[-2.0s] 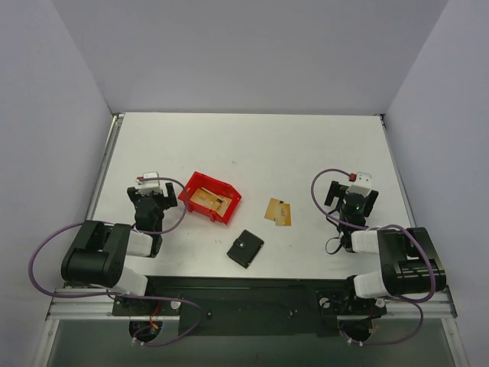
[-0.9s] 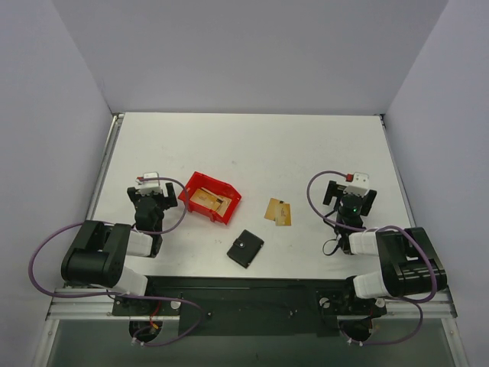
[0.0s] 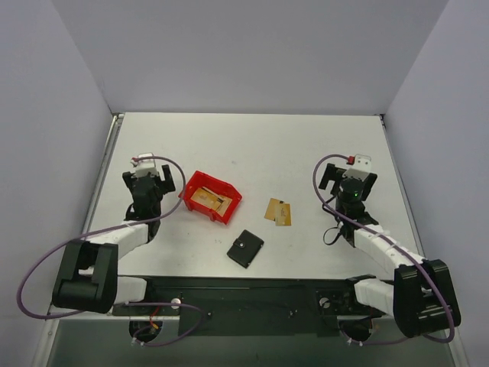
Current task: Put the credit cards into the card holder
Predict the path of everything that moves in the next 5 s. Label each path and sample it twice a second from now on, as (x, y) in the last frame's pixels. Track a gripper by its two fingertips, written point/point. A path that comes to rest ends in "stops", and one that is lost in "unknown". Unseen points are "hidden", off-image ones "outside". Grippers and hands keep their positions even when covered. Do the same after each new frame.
black card holder: (245, 248) (245, 248) (245, 248) (245, 248) (245, 248) (245, 249) (244, 249) (242, 249) (239, 249) (242, 251) (255, 232)
robot's left gripper: (141, 179)/(166, 174) (134, 169)/(158, 156) (137, 183)/(155, 165) (146, 182)/(167, 166) (156, 191)/(180, 181) (175, 192)/(200, 188) (182, 192)/(207, 190) (188, 195)/(213, 194) (189, 195)/(214, 194) (192, 195)/(217, 194) (208, 184)/(230, 187)
robot's right gripper: (330, 173)/(356, 179) (333, 169)/(357, 182) (325, 183)/(346, 197) (312, 187)/(332, 199) (276, 209)/(297, 214) (255, 235)/(273, 241) (248, 235)/(262, 241) (253, 241)/(266, 248) (249, 244)/(253, 247) (255, 245)/(255, 245) (272, 228)/(272, 228)

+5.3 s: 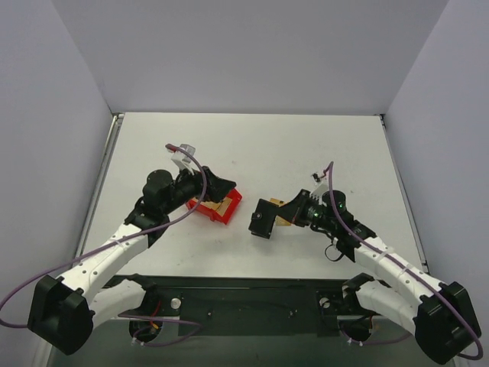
black card holder: (264, 219) (255, 199) (255, 191) (256, 188) (257, 188) (255, 187) (255, 191) (257, 195) (260, 197) (262, 196) (264, 206)
robot's left gripper: (218, 178)/(235, 182) (228, 179)/(241, 186) (235, 185)/(244, 190) (244, 192)/(250, 197) (250, 194)/(251, 196) (252, 198)/(252, 199) (245, 195)/(247, 196) (252, 201)/(254, 202) (255, 204)/(256, 205) (256, 200)/(257, 201) (257, 209)/(259, 210)
robot's right gripper: (274, 211)/(274, 211) (269, 191)/(269, 191) (270, 181)/(270, 181) (271, 180)/(271, 180) (272, 181)/(272, 181) (274, 181)/(275, 183) (268, 190)/(272, 188) (259, 196)/(263, 195) (258, 195)/(261, 194) (260, 191)/(260, 191) (254, 190)/(255, 190)

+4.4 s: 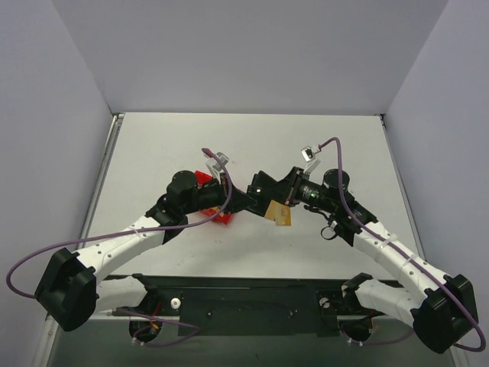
black card holder: (261, 194) (264, 206) stops
robot's left gripper: (256, 201)/(257, 202) (258, 209)/(260, 210) (255, 209)/(257, 211) (253, 210)/(256, 212) (255, 210)/(258, 213) (254, 210)/(261, 216) (258, 203)/(270, 213) (251, 198)/(263, 206) (253, 205)/(265, 214) (255, 210)/(267, 219) (251, 207)/(263, 216)
robot's right gripper: (260, 191)/(260, 191) (254, 190)/(255, 190) (267, 182)/(272, 183) (262, 188)/(272, 192) (259, 194)/(264, 196) (262, 196)/(262, 196) (262, 196)/(263, 196) (262, 196)/(263, 196) (265, 195)/(266, 196) stops

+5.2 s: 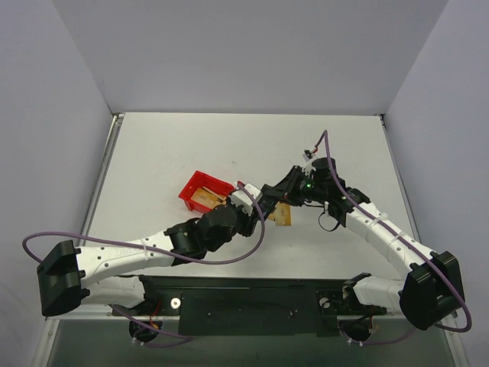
black card holder: (264, 203) (264, 201) (264, 200) (264, 200) (263, 198) (265, 203) (271, 212) (274, 220) (276, 224) (274, 232) (274, 238)
robot's left gripper: (249, 205)/(261, 213) (255, 208)/(259, 211) (257, 211)/(261, 215) (255, 210)/(261, 215) (256, 210)/(256, 210) (255, 211)/(255, 211) (259, 216)/(259, 216) (259, 219)/(259, 219) (263, 218)/(263, 218) (264, 222)/(264, 222) (261, 227)/(261, 227)
robot's right gripper: (267, 194)/(267, 194) (267, 192)/(267, 192) (266, 193)/(266, 193) (266, 193)/(266, 193) (266, 192)/(267, 192) (266, 192)/(270, 196) (278, 199)/(288, 205) (288, 206)/(297, 208) (281, 215)/(292, 213) (280, 228)/(289, 220) (277, 232)/(285, 222)

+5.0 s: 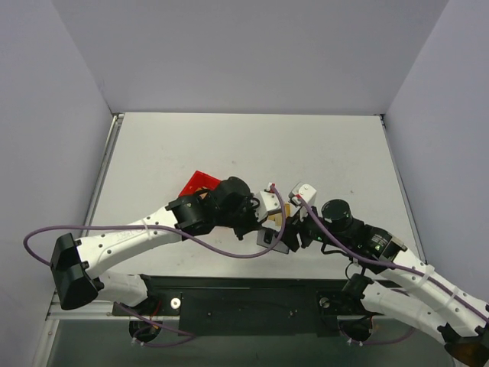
black card holder: (274, 239) (272, 240) (275, 241) (281, 231) (302, 215) (312, 217) (307, 221) stops
robot's left gripper: (261, 227)/(261, 227) (258, 228)/(258, 228) (260, 227)/(260, 227) (246, 196)/(258, 215) (227, 178)/(246, 192) (233, 182)/(251, 195) (235, 183)/(252, 196) (236, 185)/(254, 198) (237, 185)/(254, 198) (239, 188)/(256, 200) (242, 197)/(258, 206)
robot's right gripper: (276, 233)/(284, 223) (274, 236)/(278, 230) (274, 235)/(274, 235) (282, 222)/(282, 222) (310, 207)/(310, 207) (316, 211)/(316, 211) (316, 213)/(317, 214) (315, 212)/(327, 217) (319, 208)/(331, 213) (300, 207)/(311, 210) (292, 200)/(304, 202)

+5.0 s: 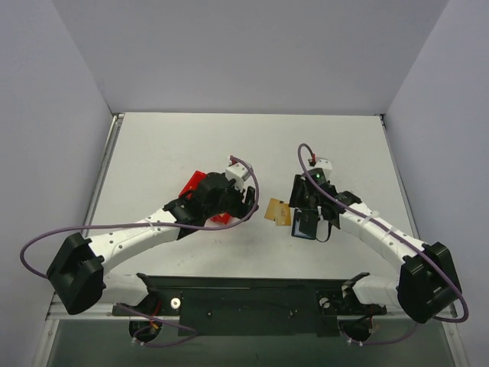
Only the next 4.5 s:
black card holder: (305, 222) (305, 222) (305, 223) (305, 223) (302, 219) (293, 200) (275, 189) (268, 190) (267, 191) (263, 206)
robot's left gripper: (243, 197)/(258, 206) (244, 198)/(259, 207) (244, 199)/(259, 208) (244, 199)/(260, 208) (245, 199)/(260, 208) (233, 195)/(247, 199) (243, 198)/(254, 201) (250, 201)/(259, 204) (259, 202)/(265, 206) (251, 202)/(259, 209)
robot's right gripper: (292, 200)/(305, 202) (294, 202)/(308, 204) (294, 216)/(309, 216) (299, 220)/(310, 220) (310, 218)/(310, 218) (302, 195)/(302, 195) (278, 186)/(278, 186) (272, 186)/(272, 186) (271, 188)/(271, 188) (265, 208)/(265, 208)

